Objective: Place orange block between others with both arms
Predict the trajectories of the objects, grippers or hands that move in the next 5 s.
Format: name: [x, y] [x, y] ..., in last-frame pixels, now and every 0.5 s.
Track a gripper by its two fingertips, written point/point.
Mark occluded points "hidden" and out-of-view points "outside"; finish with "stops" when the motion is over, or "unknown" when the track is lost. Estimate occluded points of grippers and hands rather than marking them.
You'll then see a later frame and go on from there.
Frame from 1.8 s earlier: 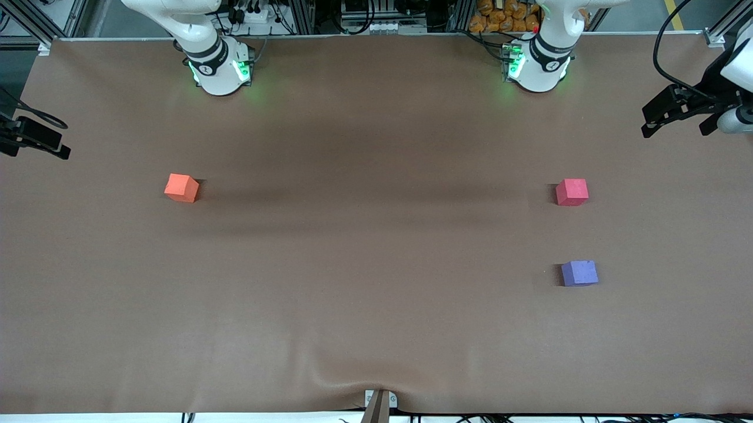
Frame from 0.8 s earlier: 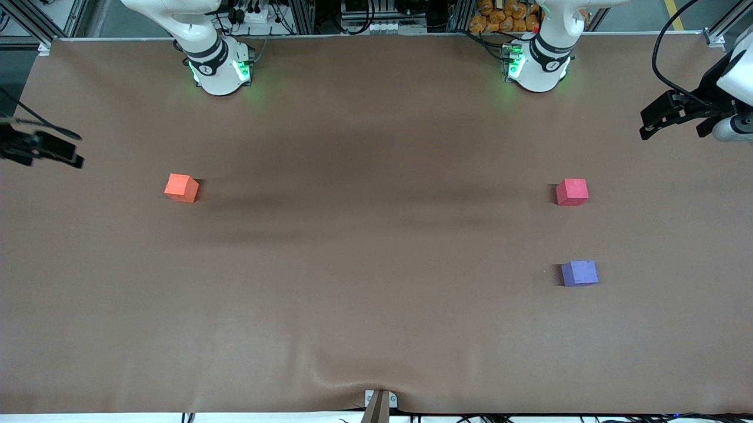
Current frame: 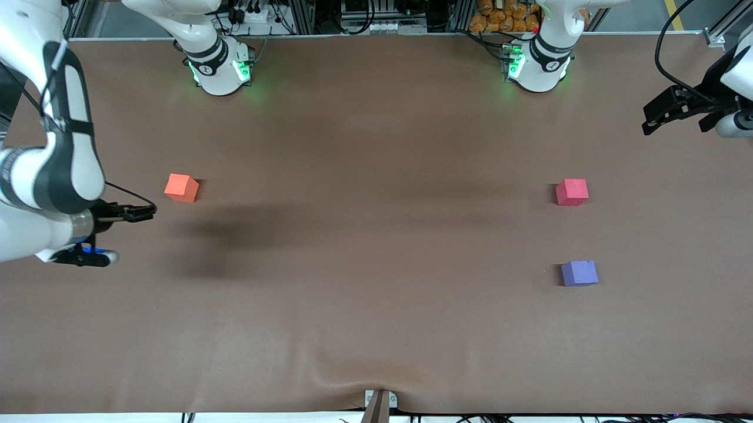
orange block: [181, 188] [181, 188] [181, 188] [174, 187] [163, 185] [161, 190] [170, 202] [232, 213] [339, 217] [372, 219] [373, 221]
robot's right gripper: [116, 206]/[151, 208] [151, 203]/[180, 205] [166, 191]/[193, 192] [176, 189]/[192, 189] [159, 185]/[175, 187] [144, 183]/[159, 186] [146, 191]/[161, 194] [216, 219]/[234, 218] [346, 219]/[363, 220] [365, 218]/[382, 219] [362, 219]/[391, 221]

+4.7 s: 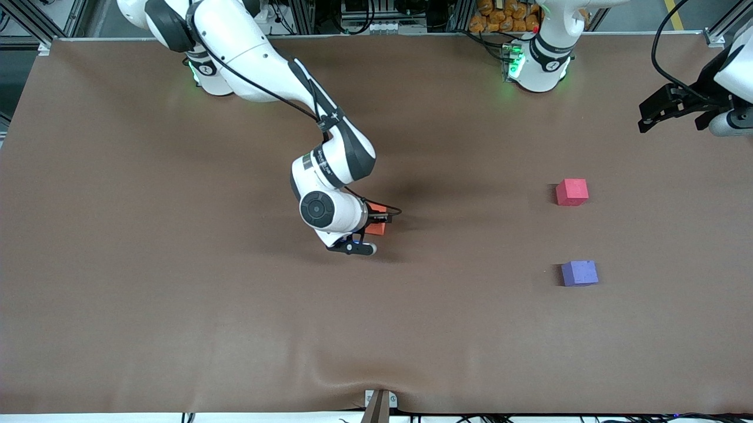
robot's left gripper: [642, 129]/[694, 126] [639, 129]/[691, 126] [615, 131]/[665, 132] [476, 171]/[517, 177] [367, 187]/[402, 193] [359, 203]/[392, 208] [355, 215]/[386, 220] [356, 217]/[386, 222] [358, 222]/[383, 227] [377, 248]/[396, 250] [445, 258]/[466, 257]
robot's right gripper: [364, 216]/[386, 218] [355, 227]/[385, 229] [276, 249]/[311, 250] [148, 222]/[186, 222] [68, 167]/[110, 168] [39, 139]/[84, 140] [32, 135]/[78, 137] stops

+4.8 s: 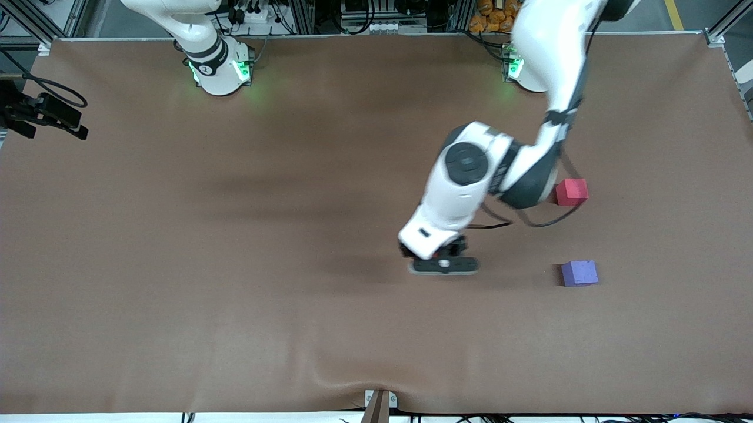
orange block: hidden hidden [599, 234] [597, 230] [581, 228] [574, 229] stops
robot's left gripper: [415, 261]/[435, 260] [526, 254]/[548, 252] [607, 235]/[626, 234] [586, 235]/[603, 233] [577, 231]/[593, 230] [569, 233]/[585, 232] [568, 233]/[584, 232] [568, 233]/[584, 232] [567, 238]/[592, 237] [595, 241]/[630, 237] [643, 198]/[689, 194]

